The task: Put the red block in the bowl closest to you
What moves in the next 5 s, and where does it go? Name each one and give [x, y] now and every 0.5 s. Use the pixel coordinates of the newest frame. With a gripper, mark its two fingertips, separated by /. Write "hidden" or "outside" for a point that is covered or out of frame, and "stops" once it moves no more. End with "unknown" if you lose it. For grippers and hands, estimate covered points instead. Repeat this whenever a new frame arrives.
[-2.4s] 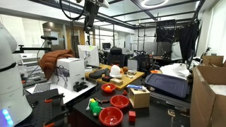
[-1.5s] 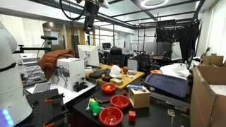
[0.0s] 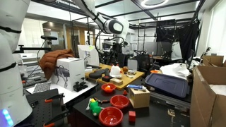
gripper: [115, 66]/[110, 63] [124, 69]/[117, 67] [138, 73]/[129, 71] [147, 82]/[137, 77] [148, 87]/[140, 81] [148, 94]/[142, 88] [146, 103]/[141, 96] [140, 111]/[138, 104] [136, 114]/[136, 107] [133, 116]/[133, 108] [131, 117]/[131, 110]

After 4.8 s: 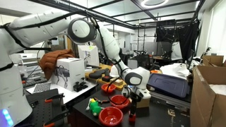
red block: [132, 116] [132, 116] [132, 116] [132, 117] [133, 116] [136, 110] [135, 98] [128, 95] [117, 100] [113, 104] [112, 107]
gripper: [131, 117]/[132, 110] [130, 118]/[130, 110] [130, 120]/[130, 112] [131, 119]/[131, 111] [132, 118]/[132, 114] [136, 112]/[136, 108] [136, 99]/[135, 96] [128, 95]/[127, 92] [118, 100]/[117, 97] [111, 106]/[110, 102] [110, 111]/[109, 107]

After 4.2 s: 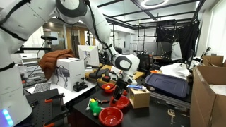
red block: [113, 102] [113, 105] [112, 108] [111, 108] [110, 107] [110, 110] [110, 116] [110, 119] stops
gripper: [114, 103]/[114, 100] [110, 108]/[109, 104] [111, 112]/[110, 108] [114, 112]/[113, 107] [112, 110]/[110, 105] [110, 111]/[108, 106] [109, 112]/[107, 107] [110, 111]/[107, 103] [116, 101]/[112, 94] [120, 87]/[114, 82] [122, 78]/[116, 75]

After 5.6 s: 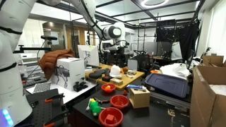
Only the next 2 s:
gripper: [124, 67]/[117, 66] [124, 63]/[117, 62] [123, 58]/[115, 58] [118, 55]/[111, 54] [115, 56]/[108, 55]

